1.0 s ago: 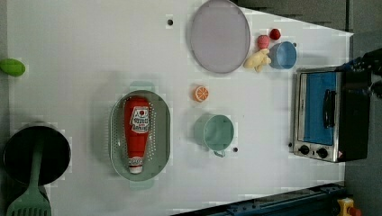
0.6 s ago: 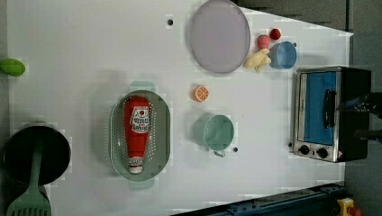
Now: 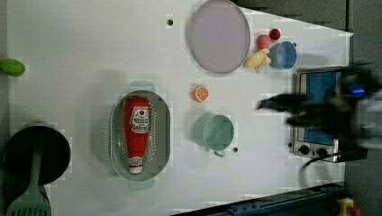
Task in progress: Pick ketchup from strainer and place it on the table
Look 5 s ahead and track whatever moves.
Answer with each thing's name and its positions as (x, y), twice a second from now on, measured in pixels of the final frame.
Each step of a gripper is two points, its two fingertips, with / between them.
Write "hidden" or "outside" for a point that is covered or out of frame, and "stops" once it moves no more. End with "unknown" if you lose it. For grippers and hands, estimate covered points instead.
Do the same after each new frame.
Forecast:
red ketchup bottle: (137, 132) (137, 132) (137, 132) (137, 132) (139, 132) (137, 132) (171, 120) (210, 106) (248, 92) (280, 96) (270, 105)
black robot gripper: (257, 107)/(286, 121) (175, 141)/(180, 145) (141, 142)/(149, 149) (125, 146)/(144, 148) (126, 141)/(146, 141) (125, 136)/(145, 136) (158, 120)/(178, 124) (197, 104)/(216, 112) (235, 88)/(254, 100) (272, 91)/(285, 107) (267, 98)/(277, 117)

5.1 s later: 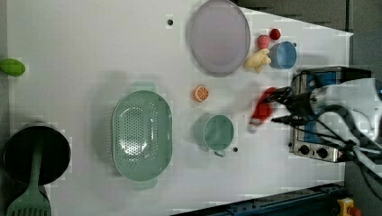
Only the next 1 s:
red ketchup bottle: (263, 107) (256, 121) (258, 124)
black robot gripper: (263, 100)/(271, 120) (263, 102)/(279, 122) (325, 71)/(338, 97)

